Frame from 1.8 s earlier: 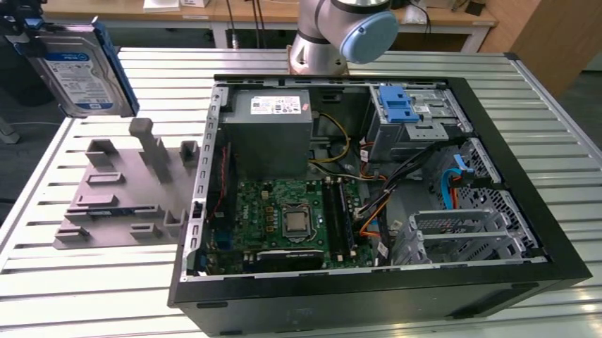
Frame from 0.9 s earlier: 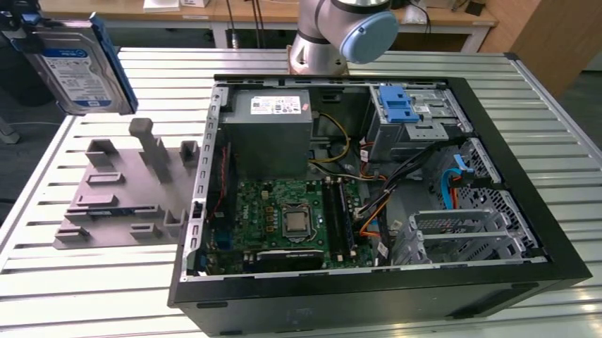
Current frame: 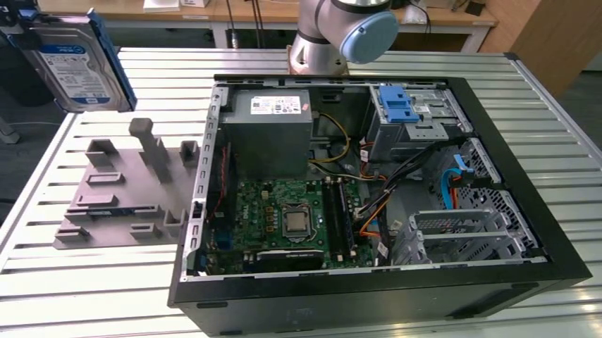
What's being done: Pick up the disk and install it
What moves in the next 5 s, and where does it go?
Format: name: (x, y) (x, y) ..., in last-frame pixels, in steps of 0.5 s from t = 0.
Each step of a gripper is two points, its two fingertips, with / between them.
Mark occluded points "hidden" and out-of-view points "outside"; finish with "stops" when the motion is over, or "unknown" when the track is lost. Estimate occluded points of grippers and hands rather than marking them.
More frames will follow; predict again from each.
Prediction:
hard disk in blue caddy: (73, 64) (72, 62) (71, 60) (71, 58) (69, 56) (68, 54) (67, 52) (65, 51) (64, 48) (63, 46) (62, 44)
gripper: (45, 38)/(37, 49) (44, 36)/(35, 47) (43, 34)/(34, 45) (42, 32)/(33, 43) (40, 30)/(31, 41) (39, 28)/(30, 39) (38, 26)/(28, 36) (36, 23)/(27, 34) (35, 21)/(25, 32) (33, 19)/(23, 29) (32, 16)/(22, 27)

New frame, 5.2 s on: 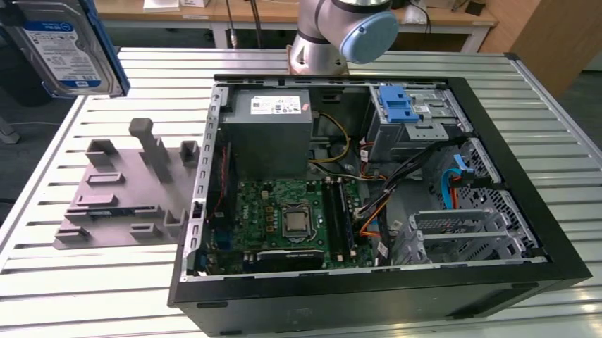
hard disk in blue caddy: (61, 43) (60, 41) (58, 38) (57, 36) (56, 34) (54, 31) (53, 28) (52, 25) (50, 22) (48, 19) (47, 15)
gripper: (31, 15)/(21, 26) (30, 13)/(20, 24) (28, 10)/(18, 21) (27, 8)/(16, 18) (25, 5)/(14, 15) (23, 2)/(12, 12) outside/(10, 9) outside/(8, 5) outside/(5, 1) outside outside

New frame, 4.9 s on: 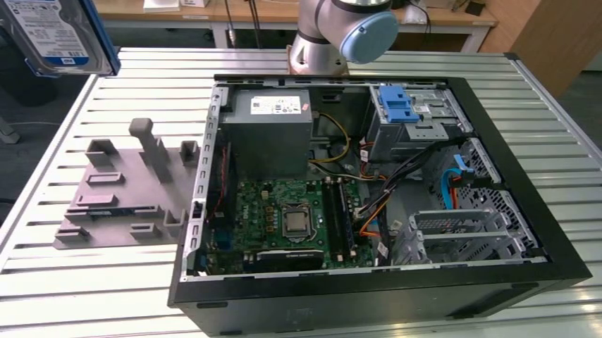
hard disk in blue caddy: (47, 16) (46, 14) (46, 12) (48, 12) (50, 12) (51, 12) (55, 12) (59, 12) (63, 13) (66, 15) (69, 18)

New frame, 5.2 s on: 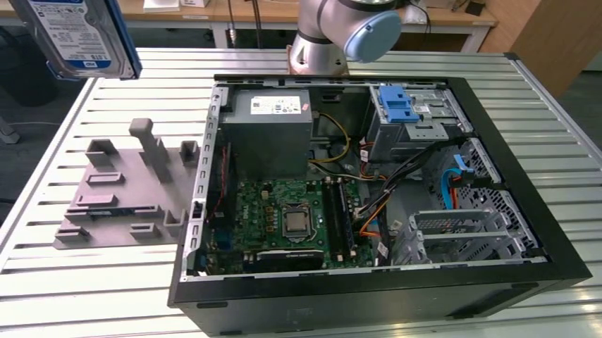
hard disk in blue caddy: (70, 19) (75, 21) (80, 22) (87, 22) (94, 24) (100, 25) (103, 27) (108, 29) (113, 31) (119, 33) (122, 34)
gripper: outside outside outside outside/(46, 0) outside/(55, 1) outside/(62, 2) outside/(64, 5) outside/(67, 7) outside/(74, 9) outside/(81, 11) (96, 1)/(88, 13)

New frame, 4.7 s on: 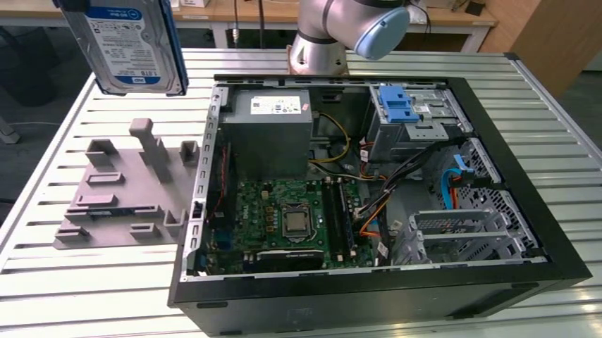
hard disk in blue caddy: (121, 34) (123, 34) (125, 34) (127, 35) (127, 35) (127, 35) (127, 35) (129, 39) (137, 43) (157, 44) (168, 47)
gripper: outside/(84, 12) (98, 2)/(90, 13) (98, 1)/(90, 13) (98, 1)/(89, 13) (98, 1)/(89, 13) (98, 1)/(89, 13) (97, 1)/(89, 13) (95, 7)/(86, 19) (107, 10)/(99, 22) (129, 10)/(122, 23) (142, 13)/(135, 25)

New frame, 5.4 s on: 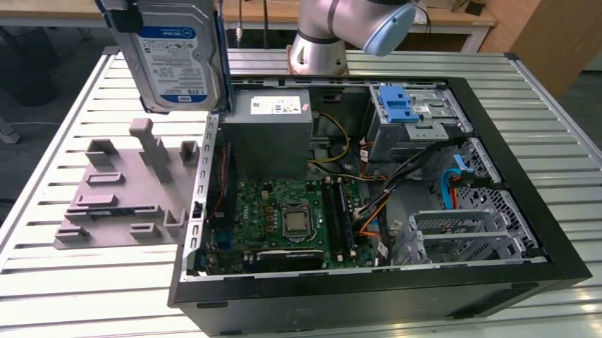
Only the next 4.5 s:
hard disk in blue caddy: (172, 52) (182, 56) (192, 58) (202, 61) (221, 62) (241, 62) (262, 64) (283, 65) (298, 69) (308, 73)
gripper: (143, 18)/(136, 32) (150, 23)/(144, 37) (166, 25)/(160, 39) (174, 28)/(169, 42) (192, 29)/(188, 43) (214, 30)/(211, 44) (236, 32)/(234, 46) (257, 33)/(256, 48) (270, 36)/(270, 51) (279, 41)/(279, 56)

